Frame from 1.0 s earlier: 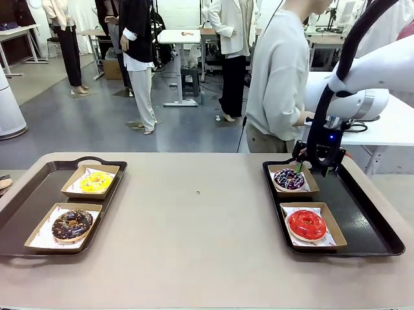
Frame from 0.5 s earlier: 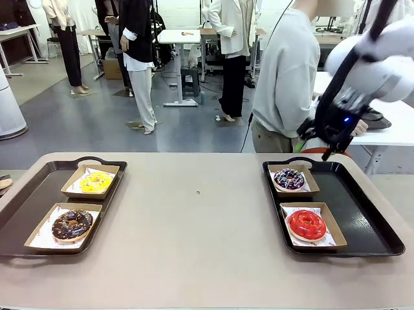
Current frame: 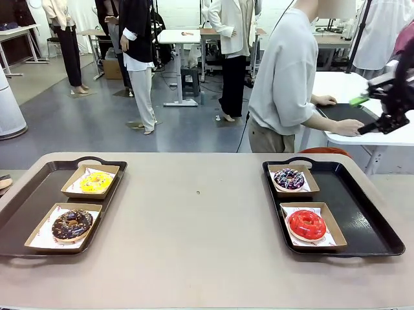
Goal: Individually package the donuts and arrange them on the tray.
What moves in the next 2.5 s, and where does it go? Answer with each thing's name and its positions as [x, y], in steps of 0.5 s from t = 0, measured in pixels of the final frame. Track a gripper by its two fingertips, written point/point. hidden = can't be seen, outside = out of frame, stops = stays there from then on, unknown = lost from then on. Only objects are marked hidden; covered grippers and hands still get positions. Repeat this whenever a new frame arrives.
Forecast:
robot's right gripper: [356, 132]/[346, 107] [376, 159]/[379, 129] [379, 163]/[384, 133] stops

